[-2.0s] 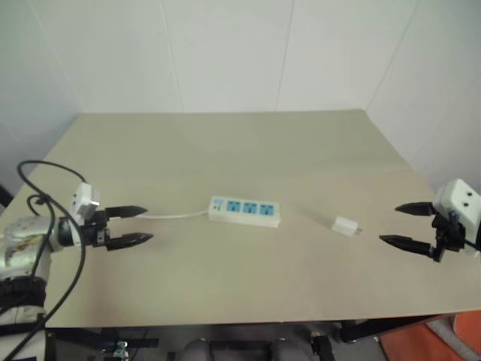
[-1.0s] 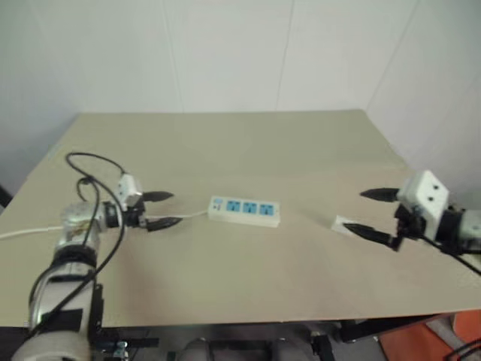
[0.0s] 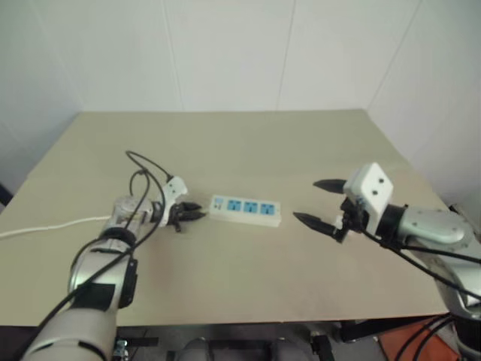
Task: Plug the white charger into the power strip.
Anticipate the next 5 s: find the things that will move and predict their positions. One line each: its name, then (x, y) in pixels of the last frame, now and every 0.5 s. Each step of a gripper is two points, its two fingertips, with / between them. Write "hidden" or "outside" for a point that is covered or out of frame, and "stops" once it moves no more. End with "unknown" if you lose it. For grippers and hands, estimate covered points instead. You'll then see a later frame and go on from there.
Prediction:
white power strip with blue sockets: (245, 211) (239, 212) (240, 231) (242, 249) (242, 249) (242, 249) (241, 249) (241, 247) (242, 244) (246, 246) (247, 246)
left gripper: (202, 207)/(206, 214) (196, 220)/(200, 225) (194, 234)/(198, 247) (196, 249)/(201, 270) (180, 225)/(182, 254) (211, 223)/(213, 253) (216, 229)/(217, 259) (219, 232)/(219, 262) (217, 231)/(220, 258) (222, 230)/(224, 258) (224, 230)/(225, 259)
right gripper: (313, 183)/(292, 213) (304, 189)/(286, 217) (299, 193)/(281, 221) (294, 197)/(277, 223) (301, 192)/(282, 218) (304, 189)/(286, 217) (307, 189)/(288, 216) (310, 189)/(289, 216) (316, 188)/(300, 217) (329, 196)/(327, 226) (334, 207)/(332, 234)

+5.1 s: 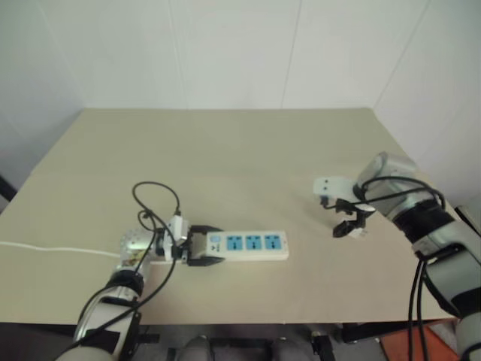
white power strip with blue sockets: (247, 246) (247, 246) (246, 246) (245, 247) (243, 247) (241, 247) (239, 248) (238, 249) (235, 250) stops
white charger: (349, 226) (349, 226) (327, 213) (298, 197) (252, 219) (235, 227) (230, 229) (226, 232) (222, 235) (219, 237) (218, 237)
left gripper: (224, 230)/(225, 259) (224, 230)/(225, 259) (223, 230)/(224, 259) (221, 231)/(223, 259) (219, 232)/(221, 260) (217, 233)/(219, 261) (216, 234)/(218, 261) (214, 234)/(217, 262) (212, 236)/(215, 263) (209, 238)/(213, 265) (208, 238)/(212, 265)
right gripper: (335, 209)/(333, 235) (340, 216)/(335, 239) (319, 205)/(314, 221) (290, 188)/(286, 200) (245, 209)/(241, 220) (229, 216)/(225, 228) (223, 218)/(219, 230) (219, 222)/(216, 234) (216, 225)/(212, 238) (213, 227)/(209, 240) (213, 226)/(209, 242)

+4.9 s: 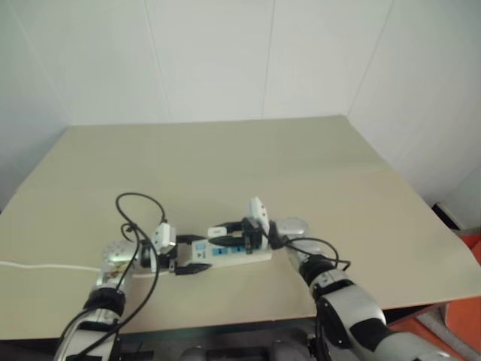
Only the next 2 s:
left gripper: (208, 238)/(212, 265) (209, 239)/(213, 266) (213, 235)/(218, 265) (166, 219)/(166, 251) (167, 238)/(164, 269)
right gripper: (212, 227)/(208, 240) (215, 223)/(213, 252) (238, 219)/(239, 249) (304, 189)/(304, 219) (320, 206)/(327, 238)

